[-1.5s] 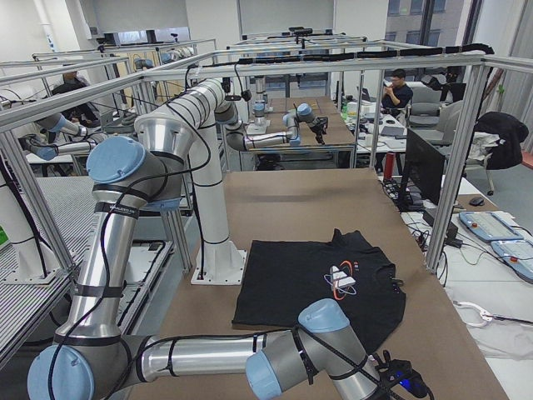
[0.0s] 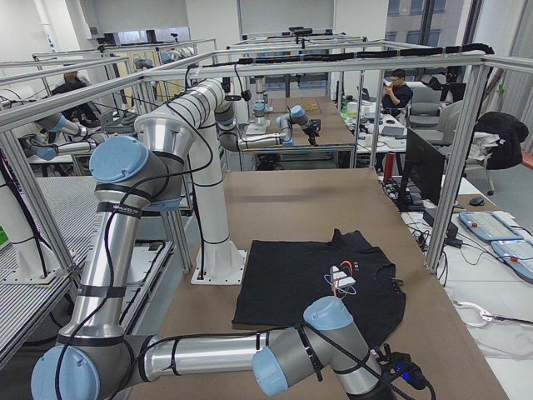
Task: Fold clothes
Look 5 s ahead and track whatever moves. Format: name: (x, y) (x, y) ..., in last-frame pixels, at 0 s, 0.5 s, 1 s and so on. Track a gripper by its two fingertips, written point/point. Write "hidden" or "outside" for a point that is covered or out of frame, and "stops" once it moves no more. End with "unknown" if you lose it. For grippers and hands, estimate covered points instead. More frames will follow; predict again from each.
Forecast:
right gripper: outside outside (386, 364)/(391, 362) (382, 365)/(386, 362) (374, 365)/(379, 362) (369, 366)/(374, 362) (367, 366)/(371, 362) (366, 353)/(370, 350) (364, 335)/(366, 333) (357, 314)/(360, 313) (355, 301)/(358, 299)

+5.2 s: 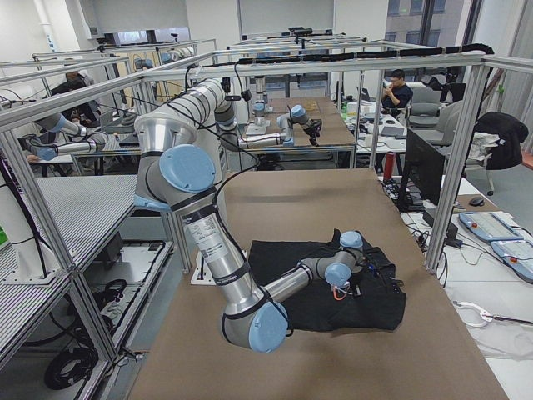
left gripper: (317, 146)/(313, 145) (317, 146)/(313, 146) (316, 147)/(312, 146) (316, 146)/(312, 145) (316, 146)/(312, 145) (317, 146)/(312, 145) (317, 146)/(313, 145) (317, 146)/(313, 145) (319, 148)/(315, 147) (330, 161)/(327, 160) (341, 175)/(339, 173)
right gripper: (356, 298)/(359, 296) (358, 300)/(361, 297) (359, 302)/(363, 299) (358, 306)/(362, 303) (357, 310)/(361, 306) (354, 313)/(357, 310) (345, 316)/(348, 313) (335, 319)/(338, 315) (327, 320)/(329, 317) (324, 315)/(326, 311) (320, 309)/(323, 306)

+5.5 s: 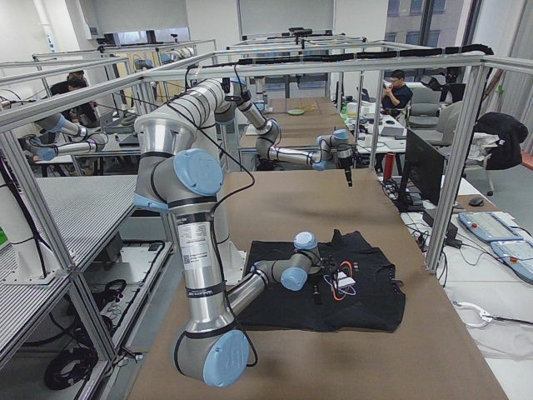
left gripper: (351, 187)/(350, 184) (355, 207)/(354, 204) (358, 223)/(357, 219) (358, 228)/(357, 225) (357, 233)/(357, 230) (357, 232)/(357, 231) (352, 228)/(352, 226) (348, 224)/(348, 222) (347, 222)/(346, 220) (345, 231)/(344, 230) (342, 241)/(341, 239)

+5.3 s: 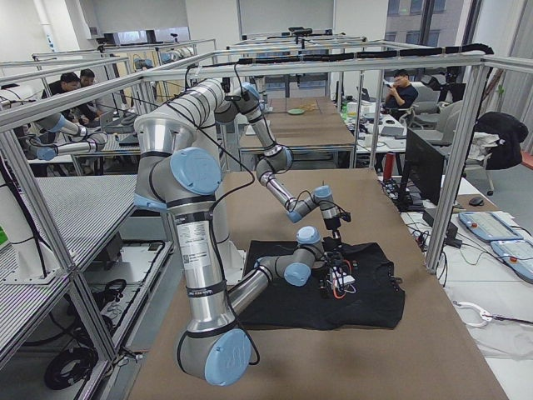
left gripper: (341, 248)/(340, 246) (349, 248)/(348, 246) (356, 249)/(355, 246) (348, 255)/(347, 253) (348, 255)/(346, 253) (348, 254)/(346, 252) (338, 248)/(336, 245) (326, 239)/(322, 237) (313, 231)/(308, 228) (307, 228)/(301, 226) (303, 228)/(297, 225)
right gripper: (323, 298)/(326, 296) (322, 301)/(326, 298) (321, 303)/(325, 300) (321, 303)/(325, 301) (321, 302)/(324, 300) (321, 301)/(324, 299) (316, 302)/(320, 300) (311, 304)/(314, 302) (305, 306)/(309, 304) (279, 314)/(283, 311) (243, 324)/(247, 322)

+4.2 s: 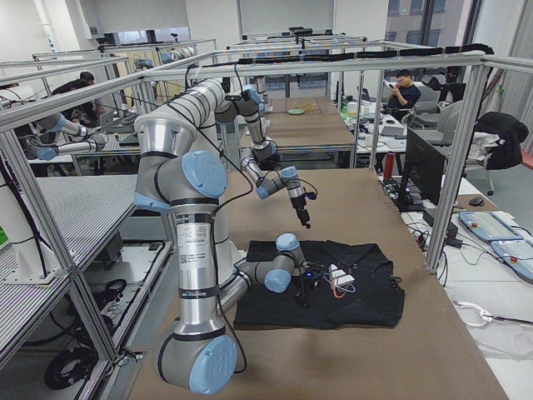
left gripper: (309, 228)/(304, 226) (305, 228)/(300, 225) (302, 228)/(296, 225) (300, 229)/(294, 227) (297, 231)/(291, 228) (282, 234)/(276, 231) (263, 238)/(259, 235) (256, 240)/(253, 237) (254, 241)/(251, 240) (255, 239)/(253, 238) (261, 232)/(259, 231)
right gripper: (303, 307)/(307, 304) (268, 317)/(272, 315) (236, 325)/(240, 324) (234, 322)/(238, 320) (233, 318)/(236, 317) (232, 314)/(235, 313) (232, 312)/(235, 311) (232, 312)/(235, 311) (232, 312)/(235, 311) (235, 309)/(237, 308) (241, 302)/(243, 301)

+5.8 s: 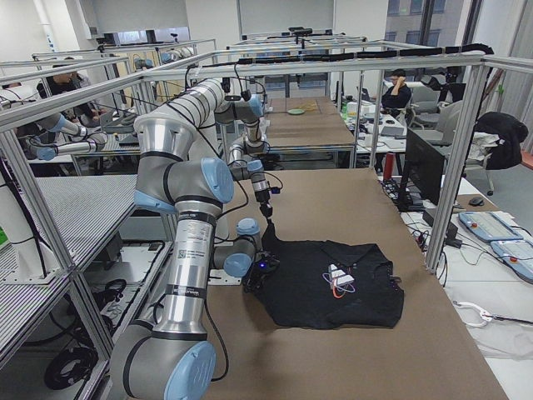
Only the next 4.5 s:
black printed T-shirt: (327, 282) (337, 281) (347, 281) (355, 280) (358, 282) (361, 283) stops
left gripper: (270, 221)/(268, 220) (296, 218)/(295, 217) (323, 215)/(321, 214) (347, 213)/(345, 212) (356, 218)/(353, 216) (366, 223)/(361, 220) (372, 226)/(366, 223) stops
right gripper: (250, 292)/(252, 291) (293, 295)/(296, 293) (336, 298)/(339, 296) (374, 301)/(377, 299) (383, 307)/(386, 305) (391, 313)/(395, 310) (390, 319)/(395, 315) (368, 323)/(373, 320) (347, 327)/(351, 324) (330, 331)/(334, 327)

